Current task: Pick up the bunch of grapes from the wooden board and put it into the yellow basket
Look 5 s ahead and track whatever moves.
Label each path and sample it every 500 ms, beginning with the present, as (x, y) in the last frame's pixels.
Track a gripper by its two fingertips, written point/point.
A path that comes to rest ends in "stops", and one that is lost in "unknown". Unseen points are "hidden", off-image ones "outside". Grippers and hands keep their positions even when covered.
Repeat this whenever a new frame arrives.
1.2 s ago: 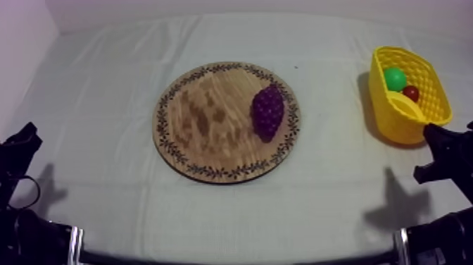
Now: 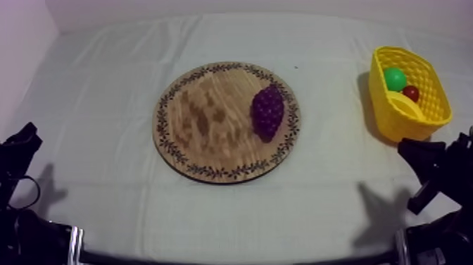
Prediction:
purple grape bunch: (268, 113) (268, 113) (268, 113) (268, 113) (268, 113) (268, 113) (268, 113) (268, 113) (268, 113) (269, 106) (272, 91)
robot's right gripper: (405, 146)/(406, 146) (404, 132)/(405, 132) (367, 44)/(368, 44) (294, 29)/(295, 29) (267, 53)/(292, 44) (261, 49)/(304, 39) (264, 80)/(306, 69) (263, 97)/(304, 88) (257, 107)/(296, 98) (256, 109)/(291, 101) (260, 114)/(291, 106)

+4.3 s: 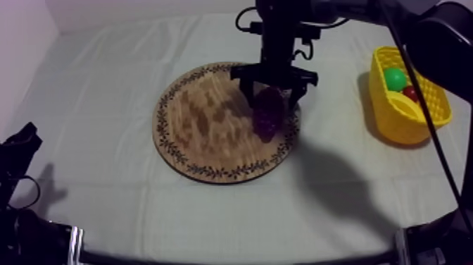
purple grape bunch: (268, 113) (271, 97) (274, 82) (293, 64) (337, 42) (396, 45) (433, 63) (422, 82) (404, 98) (400, 102) (400, 102)
robot's right gripper: (255, 107)/(293, 99) (259, 113)/(291, 105) (258, 102)/(291, 95) (266, 51)/(301, 46) (303, 26)/(337, 22) (380, 33)/(411, 32) (427, 52)/(455, 54) (412, 72)/(440, 73) (398, 73)/(435, 74) (417, 63)/(447, 64) (427, 73)/(446, 72)

